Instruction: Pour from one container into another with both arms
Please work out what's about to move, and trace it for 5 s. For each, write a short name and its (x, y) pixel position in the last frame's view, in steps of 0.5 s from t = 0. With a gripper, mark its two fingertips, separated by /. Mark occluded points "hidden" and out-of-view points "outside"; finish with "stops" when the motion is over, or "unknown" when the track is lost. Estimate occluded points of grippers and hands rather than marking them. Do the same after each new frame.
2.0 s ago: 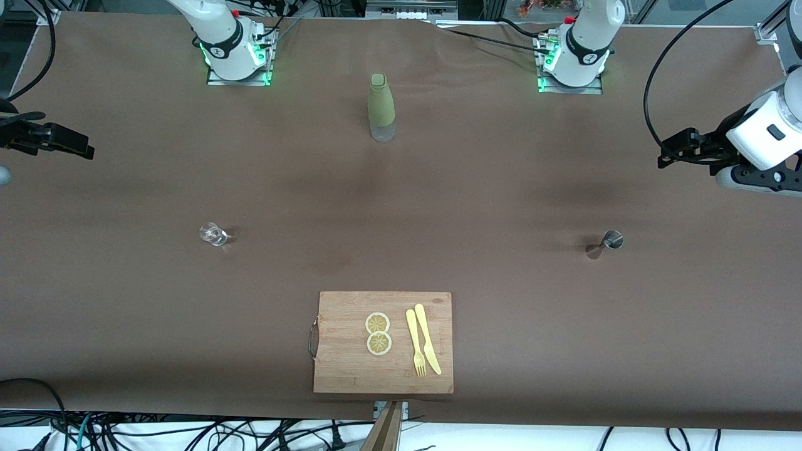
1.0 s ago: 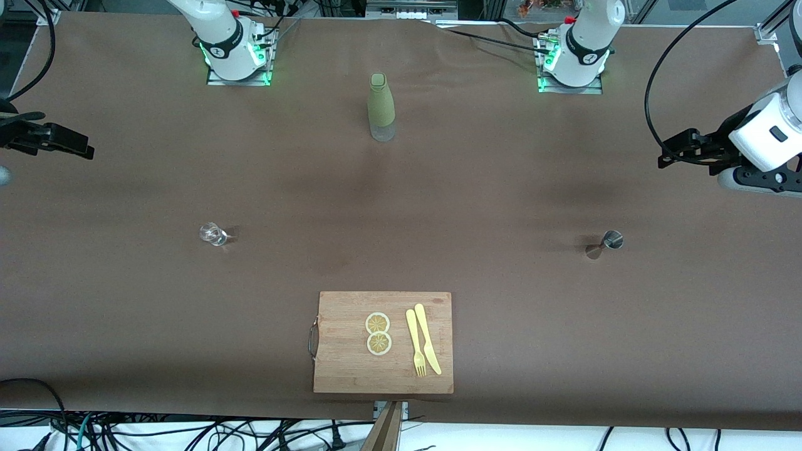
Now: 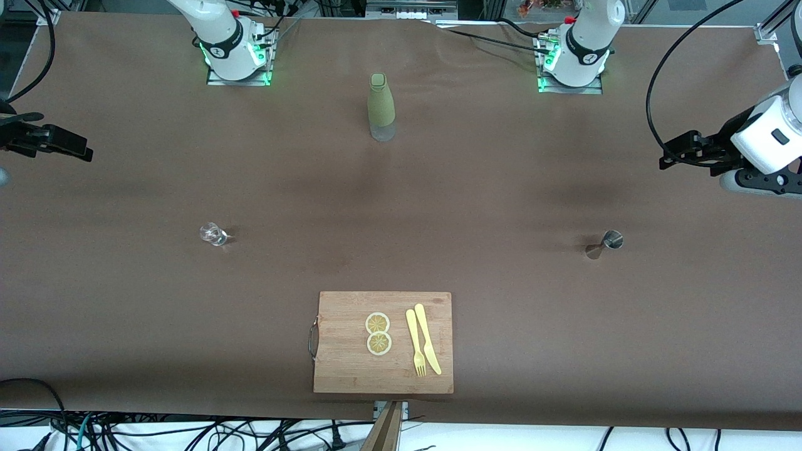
robot's left gripper: (662, 164)/(709, 170) (663, 164)/(709, 170) (663, 164)/(709, 170) (663, 164)/(710, 170) (665, 165)/(711, 170) (680, 175)/(724, 190) (697, 191)/(731, 217) (694, 208)/(711, 242) (660, 226)/(669, 260) (624, 232)/(630, 264) (609, 227)/(613, 259)
robot's right gripper: (36, 152)/(88, 156) (35, 154)/(87, 157) (32, 156)/(83, 160) (32, 156)/(83, 160) (32, 156)/(83, 160) (41, 159)/(91, 163) (61, 157)/(106, 158) (80, 218)/(110, 198) (133, 255)/(147, 225) (163, 267)/(172, 234) (186, 259)/(190, 226)

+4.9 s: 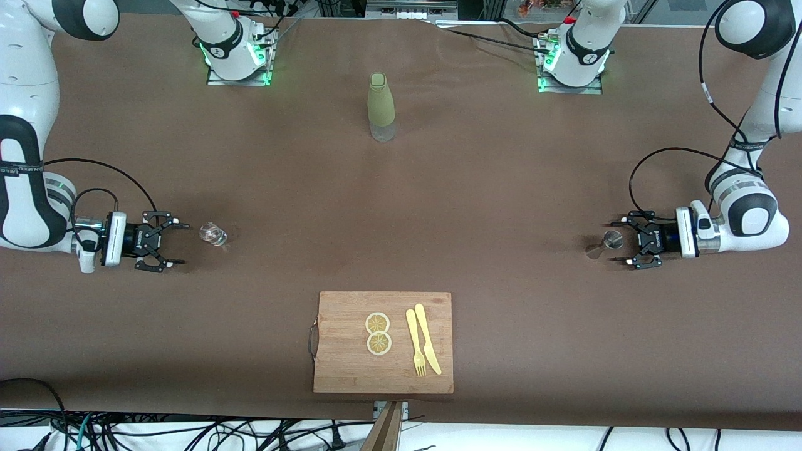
small clear glass cup: (214, 234) (214, 234) (214, 234) (214, 234) (216, 236) (216, 238) (215, 244) (221, 264) (240, 273) (262, 281) (281, 285)
metal jigger: (605, 244) (605, 244) (605, 244) (605, 244) (605, 244) (605, 245) (606, 246) (620, 251) (592, 256) (557, 261) (517, 265)
robot's left gripper: (611, 227)/(615, 259) (604, 232)/(610, 264) (602, 234)/(608, 264) (599, 237)/(603, 262) (597, 243)/(599, 256) (597, 245)/(599, 254) (599, 245)/(600, 253) (613, 251)/(615, 259) (597, 252)/(598, 260) (564, 260)/(565, 268) (513, 263)/(513, 272)
robot's right gripper: (184, 260)/(189, 227) (203, 250)/(204, 217) (211, 250)/(212, 218) (222, 253)/(224, 221) (228, 253)/(230, 224) (236, 248)/(237, 232) (238, 250)/(239, 240) (245, 271)/(247, 260) (260, 290)/(262, 279) (291, 297)/(293, 286) (303, 292)/(305, 281)

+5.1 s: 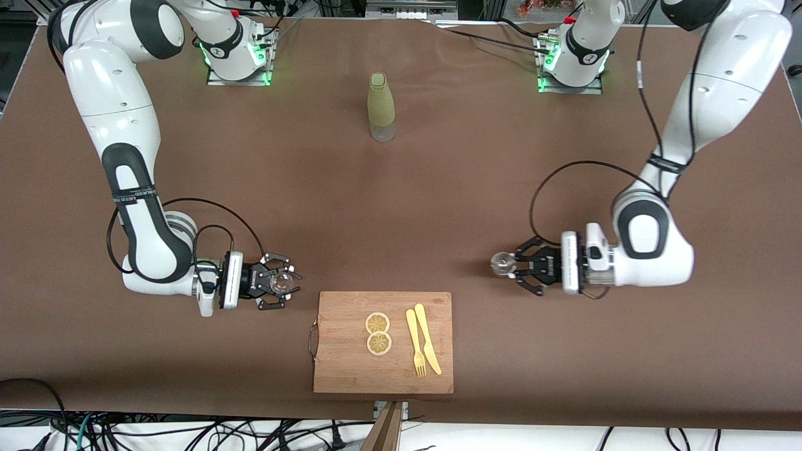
small clear glass cup: (282, 282) (299, 269) (312, 262) (315, 255) (315, 254) (318, 254) (321, 255) (325, 256) (326, 256) (328, 256) (317, 256)
metal jigger: (503, 264) (427, 248) (386, 252) (364, 266) (357, 269) (353, 270) (350, 268) (347, 267) (348, 267) (348, 268) (359, 269)
robot's left gripper: (499, 262)/(499, 271) (423, 242)/(423, 250) (386, 248)/(387, 256) (365, 265)/(367, 273) (365, 270)/(367, 278) (356, 265)/(359, 272) stops
robot's right gripper: (304, 289)/(305, 277) (322, 272)/(322, 260) (332, 263)/(331, 252) (331, 254)/(330, 242) (329, 254)/(328, 242) (337, 254)/(336, 242) stops

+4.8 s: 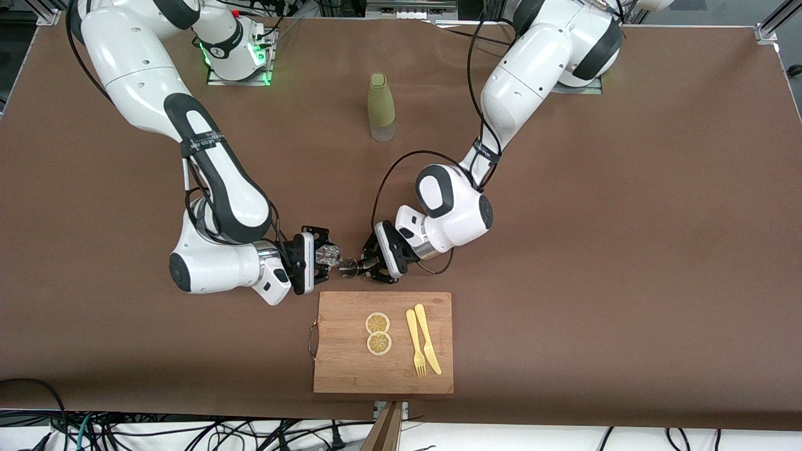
small clear glass cup: (328, 256) (303, 258) (277, 259) (250, 258) (222, 251) (213, 247) stops
metal jigger: (348, 268) (372, 271) (395, 273) (441, 265) (517, 244) (573, 234) (603, 241) (615, 251) (616, 254) stops
robot's left gripper: (356, 265)/(359, 272) (366, 274)/(369, 282) (389, 277)/(390, 286) (424, 262)/(423, 271) (513, 241)/(511, 249) (570, 231)/(568, 237) (600, 239)/(598, 246) (607, 254)/(607, 261) (608, 257)/(609, 268) (618, 246)/(621, 279) (675, 243)/(679, 280)
robot's right gripper: (338, 257)/(338, 246) (335, 263)/(334, 251) (307, 266)/(306, 254) (262, 265)/(261, 254) (236, 256)/(236, 245) (236, 254)/(236, 242) (223, 262)/(224, 234) (174, 263)/(176, 230) (138, 274)/(142, 238) (131, 262)/(150, 234) (110, 211)/(150, 201)

